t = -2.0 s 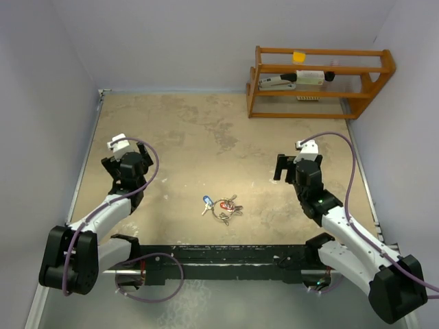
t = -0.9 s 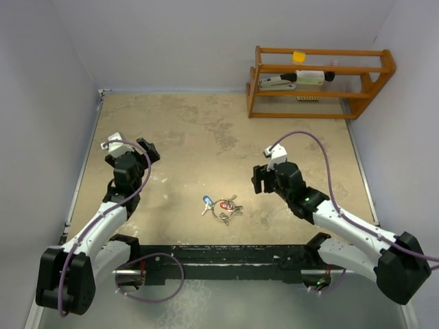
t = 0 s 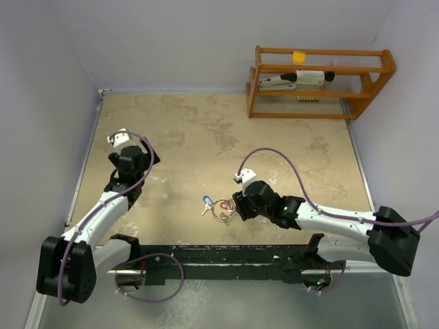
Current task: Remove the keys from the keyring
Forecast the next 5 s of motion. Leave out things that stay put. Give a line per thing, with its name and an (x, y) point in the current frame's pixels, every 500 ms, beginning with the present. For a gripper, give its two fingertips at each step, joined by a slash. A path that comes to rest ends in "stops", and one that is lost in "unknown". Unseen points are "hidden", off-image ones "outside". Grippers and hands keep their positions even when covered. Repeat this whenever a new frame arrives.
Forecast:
metal keyring with keys and blue tag: (223, 208) (223, 208) (222, 208) (219, 196) (218, 182) (221, 164) (221, 156) (223, 148) (223, 145) stops
red key tag: (225, 206) (225, 206) (225, 205) hidden (208, 192) hidden (217, 168) (223, 167) (223, 163) (220, 156) (221, 163)
robot's left gripper: (131, 160)/(151, 150) (127, 159)/(149, 148) (128, 157)/(149, 145) (132, 156)/(154, 146) (152, 147)/(159, 144) (174, 141)/(182, 142) (200, 149)/(204, 153) (209, 155)/(212, 160) (213, 159)/(216, 164) (219, 160)/(222, 166) (219, 160)/(224, 170)
robot's right gripper: (237, 209)/(247, 202) (238, 214)/(248, 207) (236, 213)/(245, 206) (234, 205)/(234, 205) (225, 180)/(226, 179) (226, 161)/(226, 161) (227, 153)/(228, 153) (229, 141)/(229, 141) (229, 137)/(229, 136) stops

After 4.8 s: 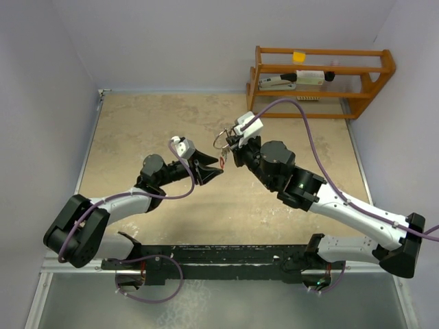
metal keyring with keys and blue tag: (224, 143) (223, 144) (222, 144) (222, 144) (221, 145) (221, 145) (222, 144) (223, 145) (226, 148) (225, 153) (212, 153)
red key tag: (222, 163) (221, 162) (220, 162) (219, 162) (219, 163) (220, 164) (221, 164) (218, 158) (212, 149) (204, 141) (205, 137)
robot's left gripper: (219, 160)/(223, 170) (220, 158)/(225, 169) (223, 158)/(227, 169) (225, 162)/(226, 166) (223, 164)/(225, 167) (223, 164)/(225, 170) (224, 164)/(226, 169) (226, 166)/(227, 167) (215, 152)/(215, 153) (205, 144)/(206, 145) (207, 139)/(208, 140)
robot's right gripper: (228, 137)/(228, 137) (227, 138)/(227, 137) (225, 138)/(226, 138) (225, 139)/(225, 139) (226, 139)/(226, 139) (226, 139)/(226, 139) (225, 139)/(226, 139) (226, 139)/(226, 139) (233, 144)/(233, 143) (233, 153)/(233, 153) (226, 158)/(230, 155)

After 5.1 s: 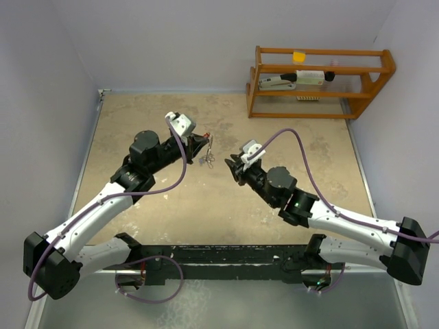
metal keyring with keys and blue tag: (208, 153) (208, 145) (223, 147) (221, 149) (228, 152) (232, 155) (228, 154) (225, 156) (232, 155) (227, 157) (224, 157)
red key tag: (206, 136) (209, 127) hidden hidden hidden hidden hidden hidden hidden hidden hidden
robot's left gripper: (208, 138)/(209, 139) (210, 130)/(210, 131) (211, 133)/(212, 134) (214, 134)/(215, 135) (219, 139)/(220, 140) (222, 141)/(223, 142) (221, 138)/(221, 139) stops
robot's right gripper: (225, 159)/(230, 155) (221, 151)/(226, 147) (221, 146)/(226, 142) (217, 145)/(228, 137) (215, 145)/(227, 136) (216, 143)/(228, 135) (219, 145)/(230, 137) (220, 144)/(231, 136) (219, 142)/(231, 134) stops

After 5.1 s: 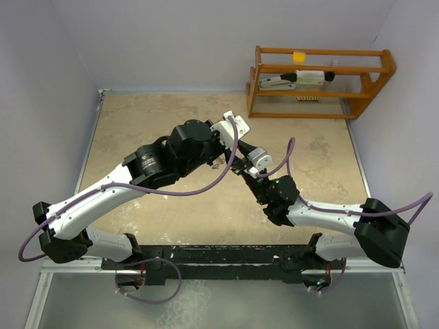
metal keyring with keys and blue tag: (224, 157) (226, 158) (229, 156) (226, 157) (227, 157) (231, 157) (234, 160) (236, 164) (236, 166) (237, 171) (233, 183)
robot's left gripper: (222, 137)/(222, 139) (222, 137)/(223, 138) (223, 137)/(223, 138) (221, 136)/(222, 137) (218, 133)/(219, 135) (217, 134)/(218, 135) (217, 136)/(217, 137) (222, 137)/(222, 139) (222, 139)/(222, 140) (219, 145)/(219, 146) (216, 157)/(216, 159)
robot's right gripper: (220, 138)/(228, 134) (221, 138)/(227, 134) (225, 136)/(226, 135) (225, 135)/(227, 134) (224, 138)/(226, 137) (223, 141)/(224, 141) (223, 144)/(224, 143) (224, 146)/(225, 144) (224, 147)/(225, 146) (221, 156)/(222, 154) (217, 170)/(217, 168)

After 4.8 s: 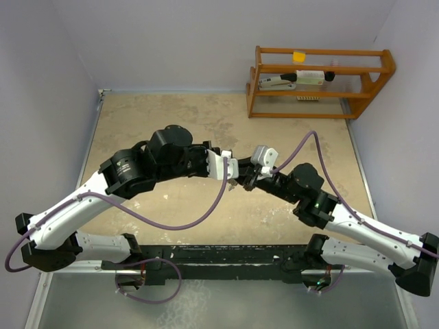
metal keyring with keys and blue tag: (235, 179) (231, 192) (225, 208) (224, 207) (228, 202) (225, 199) (231, 197) (237, 190) (248, 180) (250, 173) (231, 163)
red key tag: hidden hidden (215, 188) (220, 187) (225, 182) hidden hidden hidden hidden hidden hidden
robot's left gripper: (217, 153)/(217, 155) (216, 166)/(215, 167) (216, 185)/(216, 186) (224, 186)/(223, 187) (229, 180)/(228, 182) (228, 177)/(228, 179) (234, 175)/(234, 177) (239, 169)/(239, 171) (227, 176)/(228, 177) (206, 155)/(207, 157) (193, 139)/(194, 139)
robot's right gripper: (218, 165)/(219, 164) (214, 179)/(214, 178) (212, 198)/(211, 197) (215, 196)/(215, 195) (218, 188)/(218, 187) (215, 186)/(215, 184) (224, 184)/(224, 183) (231, 178)/(231, 176) (241, 172)/(241, 171) (244, 163)/(245, 161) (221, 144)/(222, 143)

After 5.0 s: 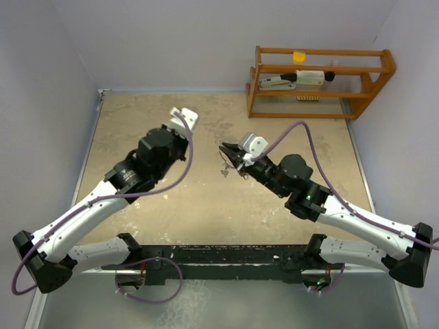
metal keyring with keys and blue tag: (229, 162) (246, 153) (248, 154) (244, 159) (244, 160) (244, 163) (239, 158) (231, 145) (227, 138) stops
red key tag: hidden (204, 151) (224, 144) (229, 142) stops
robot's left gripper: (186, 134)/(187, 135) (191, 143)/(192, 144) (191, 151)/(197, 152) (204, 138)/(212, 143) (231, 137)/(235, 148) (243, 151)/(244, 159) (240, 149)/(240, 150) (226, 133)/(227, 134) stops
robot's right gripper: (221, 144)/(222, 143) (243, 131)/(244, 130) (242, 137)/(243, 137) (238, 141)/(239, 140) (237, 142)/(238, 141) (238, 141)/(239, 140) (236, 144)/(244, 137) (243, 149)/(260, 137) (237, 171)/(250, 161) (222, 171)/(238, 157) (218, 160)/(233, 148)

